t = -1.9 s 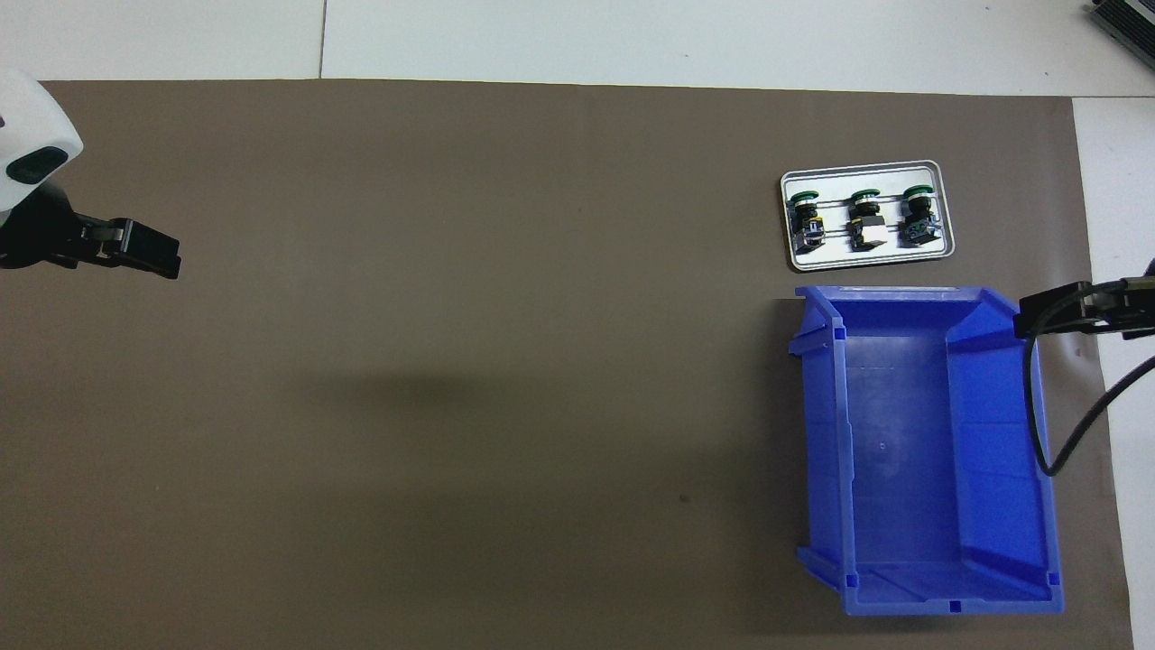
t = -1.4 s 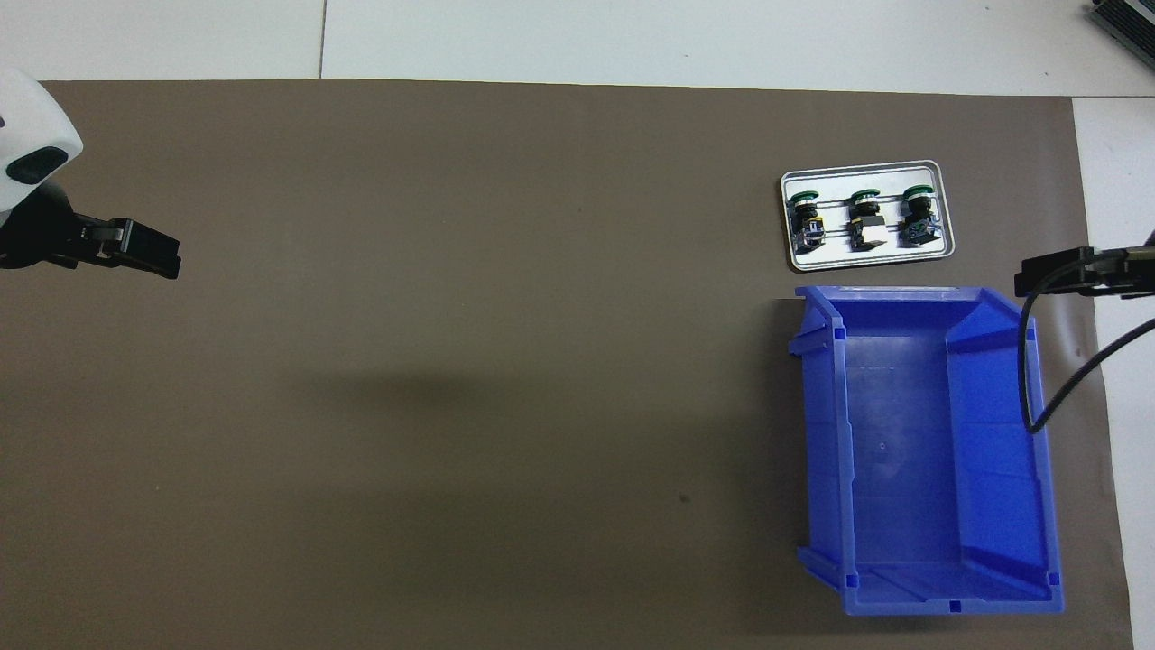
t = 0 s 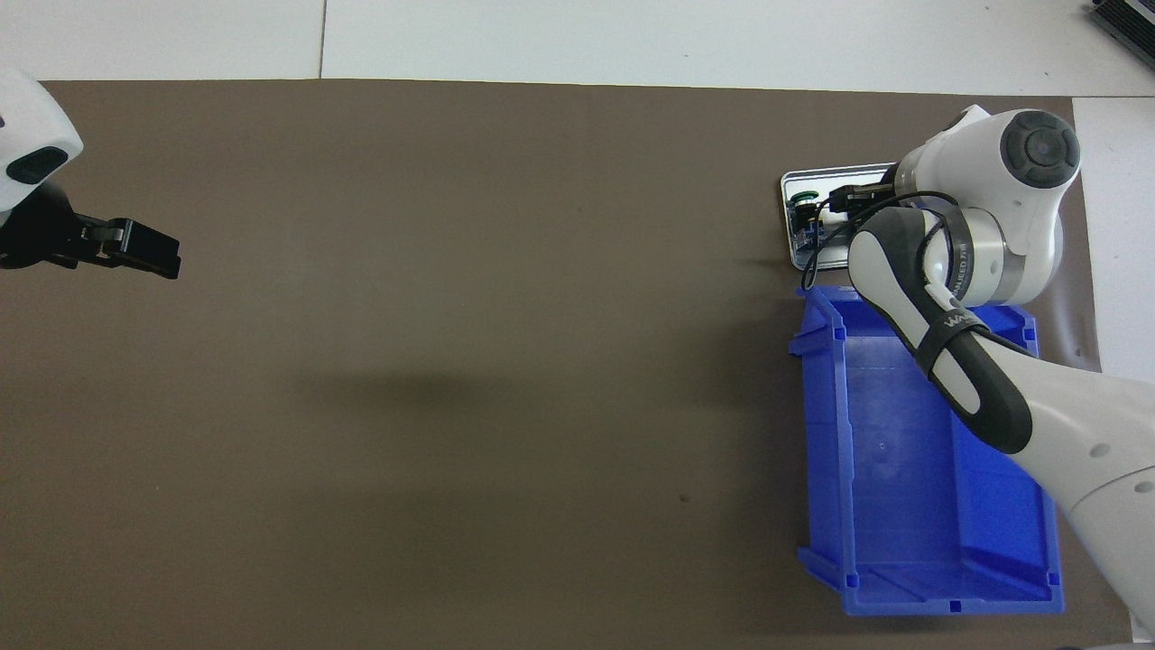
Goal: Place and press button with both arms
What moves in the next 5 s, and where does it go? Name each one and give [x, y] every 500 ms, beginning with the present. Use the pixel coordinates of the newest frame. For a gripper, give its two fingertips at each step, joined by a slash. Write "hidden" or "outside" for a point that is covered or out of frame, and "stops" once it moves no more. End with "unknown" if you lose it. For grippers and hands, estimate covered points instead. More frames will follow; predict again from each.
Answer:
green push button: hidden hidden [874, 192] [856, 175] [762, 202] hidden hidden hidden hidden hidden [502, 354]
robot's left gripper: [167, 265]/[71, 256] [167, 265]/[71, 256] [167, 265]/[71, 256] [167, 265]/[71, 256] [167, 265]/[71, 256] [167, 265]/[71, 256] [196, 278]/[100, 265] [270, 283]/[184, 259] [331, 330]/[264, 286] [439, 346]/[395, 290] [494, 340]/[462, 288]
robot's right gripper: [892, 202]/[839, 205] [886, 218]/[843, 221] [881, 187]/[853, 186] [890, 178]/[864, 160] [721, 245]/[711, 213] [561, 339]/[557, 309] [505, 350]/[501, 322] [496, 370]/[491, 328] [587, 313]/[561, 245] [800, 255]/[740, 201] [1014, 244]/[927, 219]

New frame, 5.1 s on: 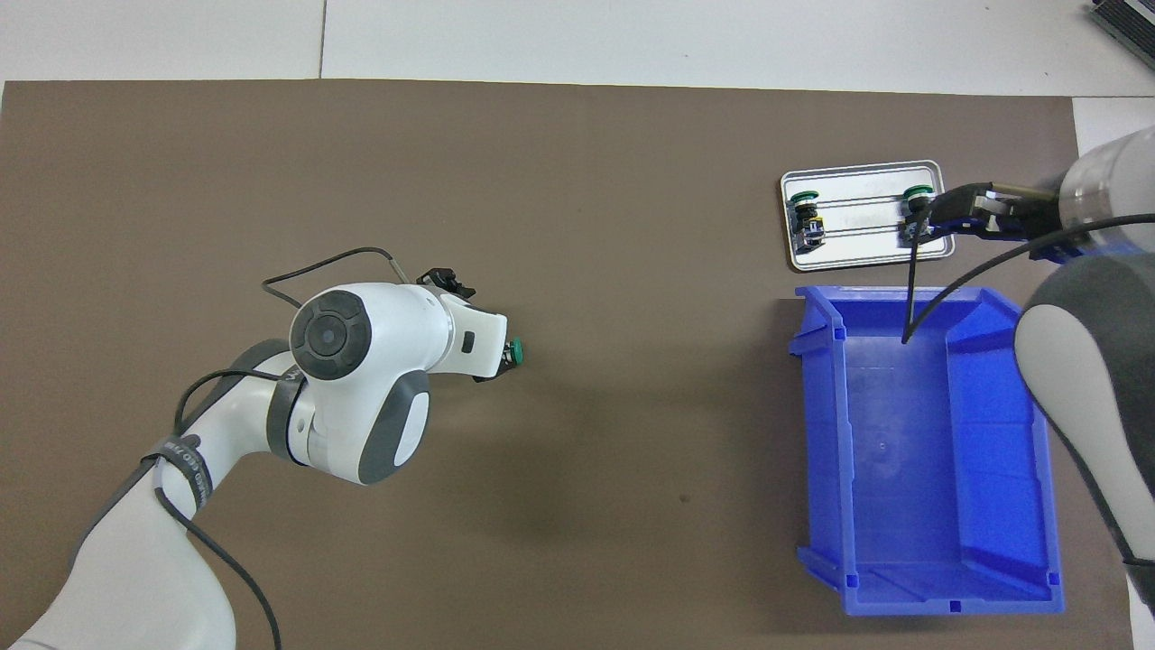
green push button: [502, 354] hidden hidden hidden hidden hidden hidden [482, 333] [449, 307] [431, 303] [428, 329]
robot's left gripper: [502, 344]/[471, 293] [520, 363]/[492, 312] [513, 365]/[485, 314] [522, 383]/[496, 333] [519, 390]/[497, 347] [514, 378]/[502, 354] [512, 365]/[500, 341] [490, 338]/[475, 316] [450, 314]/[438, 293] [431, 311]/[421, 289] [441, 339]/[432, 315]
robot's right gripper: [1033, 247]/[943, 227] [1150, 275]/[1046, 256] [1149, 306]/[1044, 286] [1117, 317]/[1015, 301] stops

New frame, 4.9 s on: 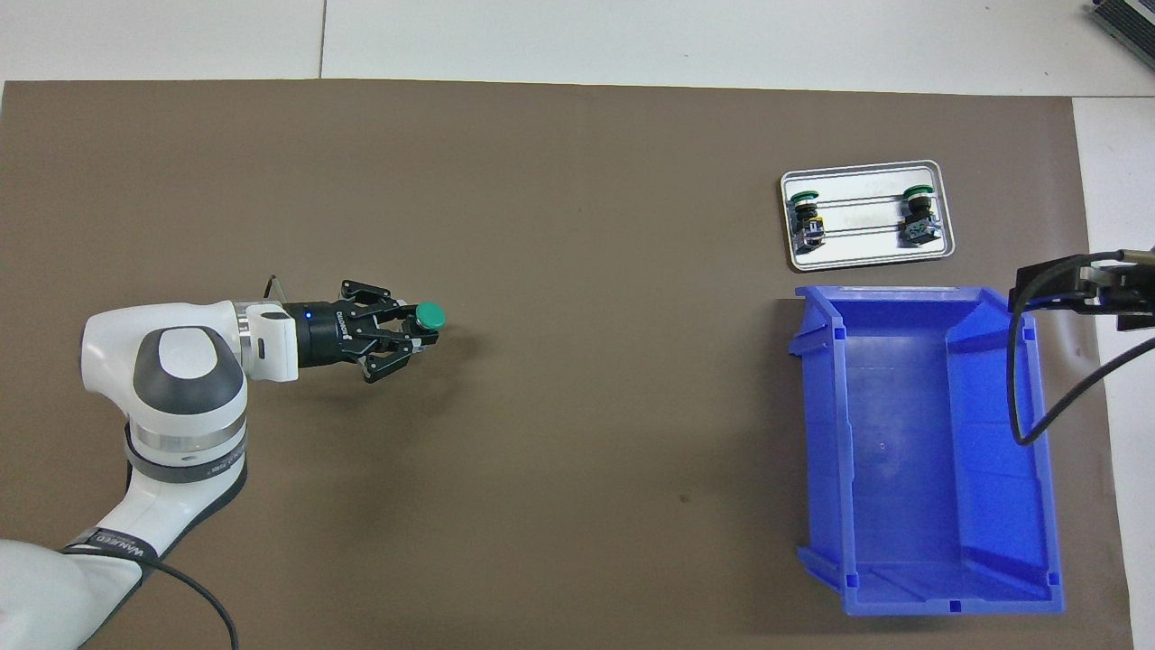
green push button: [426, 320] [431, 352] [433, 367] [451, 375] [477, 379] [489, 399] [489, 403] [487, 404] [480, 407] [472, 410] [468, 413]
robot's left gripper: [433, 330]/[423, 307] [440, 363]/[433, 337] [441, 376]/[434, 349] [465, 377]/[457, 351] [484, 384]/[477, 356] [500, 406]/[494, 378] [499, 408]/[492, 380] [498, 409]/[491, 381] [492, 413]/[486, 385] [485, 415]/[480, 388] [480, 421]/[475, 392]

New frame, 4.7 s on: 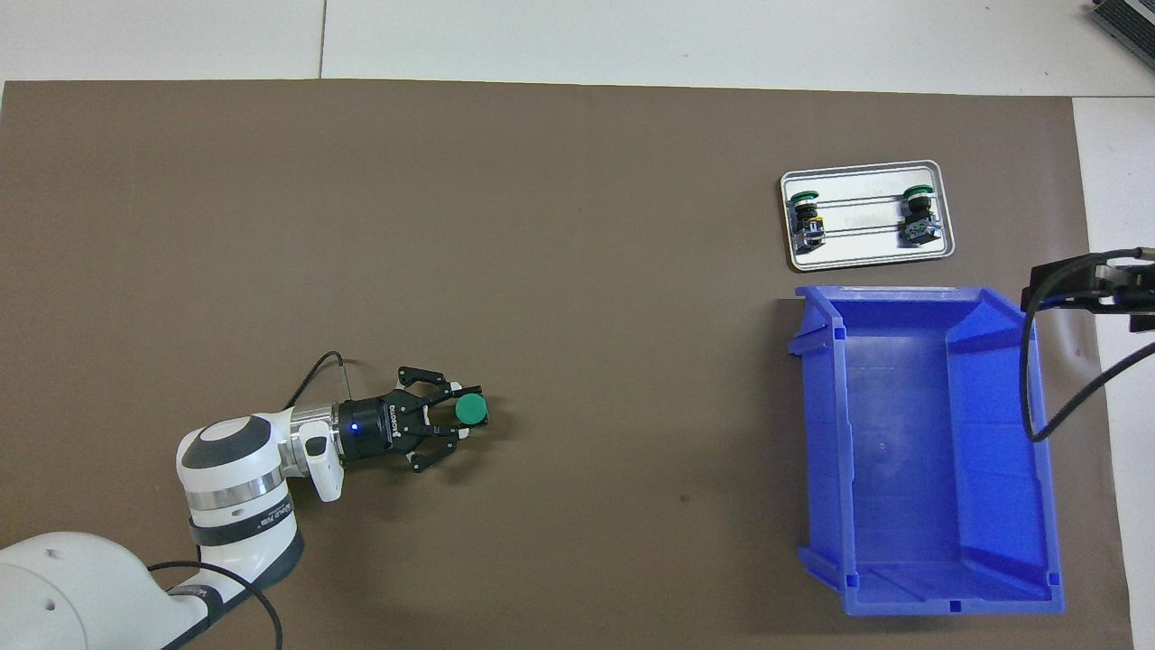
robot's left gripper: [484, 416]/[479, 388] [476, 428]/[470, 397] [476, 437]/[469, 397] [473, 438]/[465, 390] [441, 408]/[432, 361] [423, 366]/[417, 319] [357, 306]/[349, 262] [346, 316]/[323, 278] [434, 361]/[429, 357] [434, 387]/[433, 387] [450, 389]/[450, 389]

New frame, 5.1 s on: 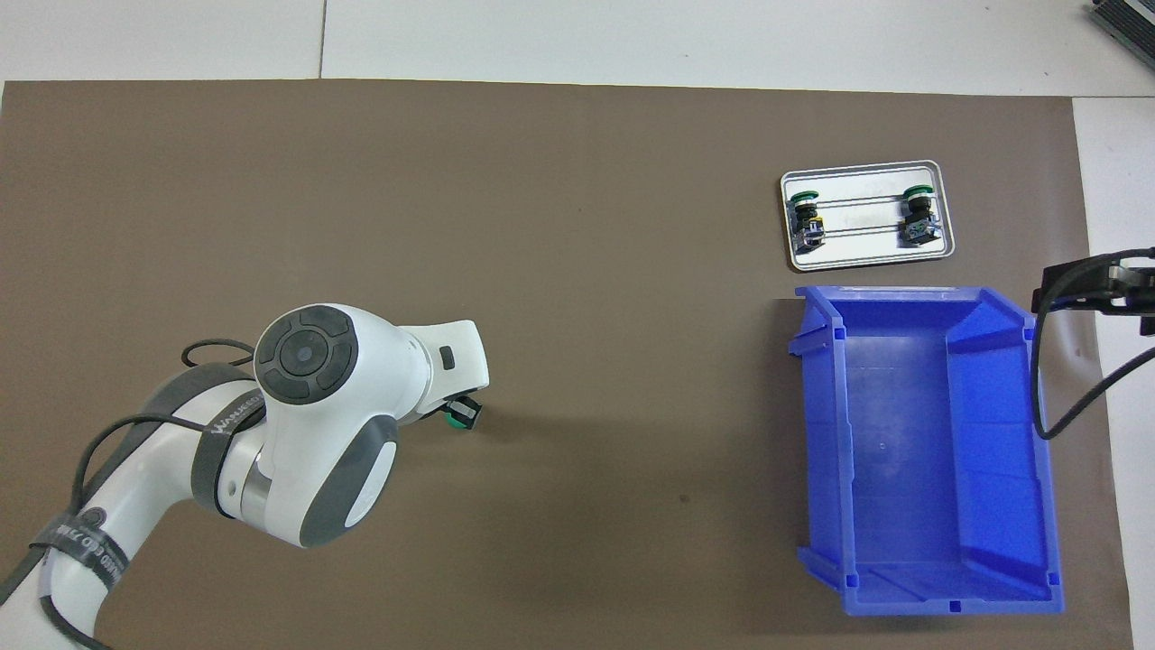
robot's left gripper: [450, 390]/[450, 389] [451, 393]/[450, 393] [454, 394]/[454, 394] [456, 394]/[455, 394] [455, 392]/[455, 392] [408, 338]/[407, 338] [269, 305]/[268, 305] [234, 279]/[201, 273] [197, 254]/[127, 239] [208, 265]/[116, 246] [213, 261]/[124, 250]
robot's right gripper: [1144, 323]/[1042, 302] [1150, 324]/[1048, 303] [1148, 326]/[1046, 305] [1148, 326]/[1046, 305] [1148, 327]/[1046, 305] [1139, 319]/[1039, 298] [925, 327]/[835, 297] [621, 387]/[555, 340] [519, 411]/[465, 365] [499, 432]/[445, 393] [490, 423]/[458, 401]

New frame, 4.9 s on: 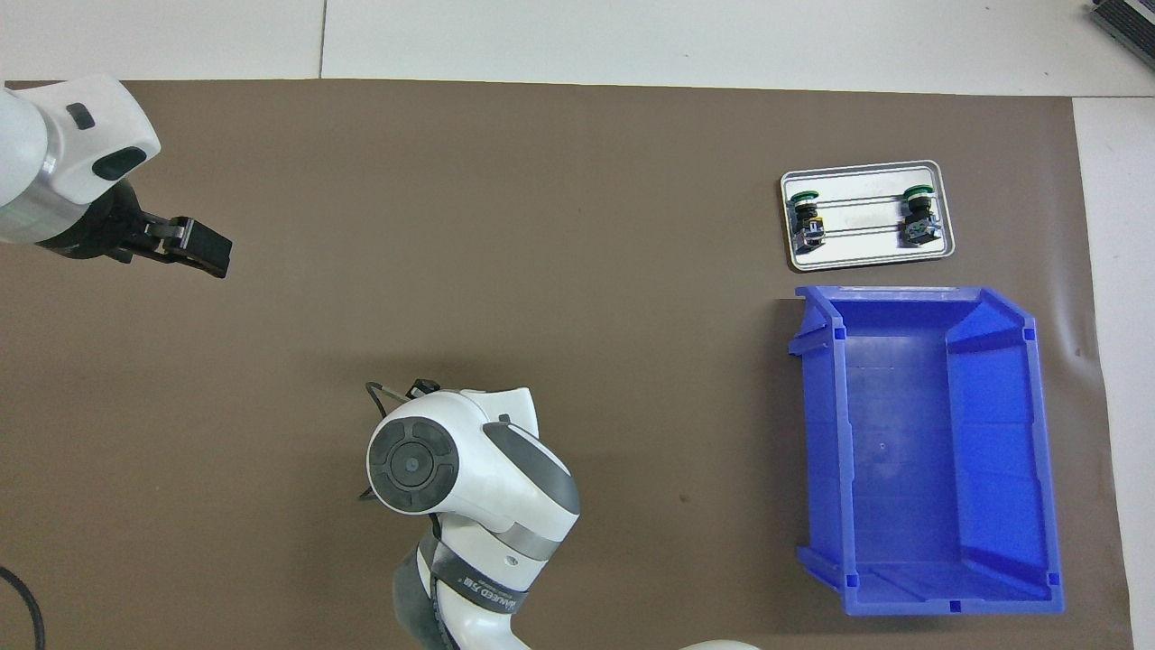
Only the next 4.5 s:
green push button: hidden hidden hidden [879, 315] [922, 337] [895, 365] stops
robot's left gripper: [217, 265]/[127, 252] [199, 255]/[111, 248] [194, 258]/[100, 245] [205, 282]/[113, 269] [223, 284]/[130, 272] [224, 279]/[131, 266] [186, 276]/[91, 268] [167, 275]/[71, 270] stops
robot's right gripper: [493, 425]/[454, 398] [501, 402]/[479, 389] [644, 336]/[614, 325] [926, 309]/[891, 304] [941, 330]/[914, 328] [915, 364]/[890, 363] [944, 354]/[887, 350] [1051, 312]/[969, 304] outside/[1061, 302] [1133, 300]/[1032, 297]

